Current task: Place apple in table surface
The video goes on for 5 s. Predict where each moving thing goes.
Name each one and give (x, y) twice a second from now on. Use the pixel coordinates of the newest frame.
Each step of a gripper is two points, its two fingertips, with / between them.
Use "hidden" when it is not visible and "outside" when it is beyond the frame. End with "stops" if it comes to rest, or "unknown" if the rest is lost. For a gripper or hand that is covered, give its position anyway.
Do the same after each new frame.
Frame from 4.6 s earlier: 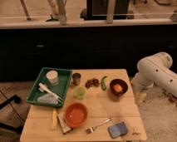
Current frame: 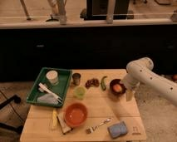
robot's right gripper: (127, 102)/(120, 85) (126, 102)/(119, 86) (126, 103)/(119, 87) (124, 101)/(117, 86) (123, 100)/(115, 84) (122, 98)/(115, 83) (122, 95)/(115, 82) (121, 94)/(115, 82) (121, 93)/(116, 83) (121, 94)/(117, 83) (122, 95)/(116, 83)

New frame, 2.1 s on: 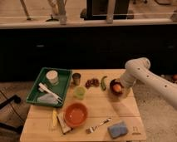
robot's right gripper: (123, 99)/(115, 84) (122, 97)/(115, 83) (122, 95)/(115, 82) (121, 94)/(115, 82) (121, 93)/(116, 83) (121, 94)/(117, 84) (122, 95)/(116, 83) (121, 95)/(115, 83) (120, 95)/(116, 85) (119, 91)/(118, 89) (119, 90)/(119, 89)

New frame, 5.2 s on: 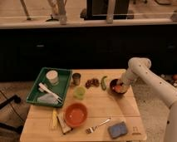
red apple: (118, 88) (119, 87) (118, 83) (119, 79) (118, 81) (118, 84) (118, 87) (117, 90) (116, 92) (115, 94) (114, 97)
robot's right gripper: (119, 90)/(119, 89) (119, 89)/(119, 88) (119, 84)/(119, 83) (120, 80)/(119, 79) (120, 78)/(120, 77) (121, 79)/(120, 78) (120, 86)/(119, 85) (119, 93)/(118, 91) (116, 96)/(115, 95) (113, 101)/(112, 100) (111, 105)/(110, 104)

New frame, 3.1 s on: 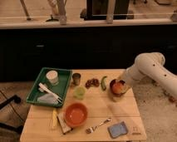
red apple: (118, 88) (117, 90) (116, 93) (115, 95) (114, 97) (113, 99) (112, 101) (111, 104) (110, 106) (109, 108) (108, 109)
robot's right gripper: (119, 88)/(118, 86) (119, 93)/(117, 91) (116, 98)/(115, 97) (112, 102)/(111, 101) (110, 105)/(110, 104) (109, 106)/(109, 105) (110, 107)/(109, 106) (109, 108)/(109, 107) (110, 109)/(107, 106) (110, 110)/(107, 106) (111, 113)/(106, 103)

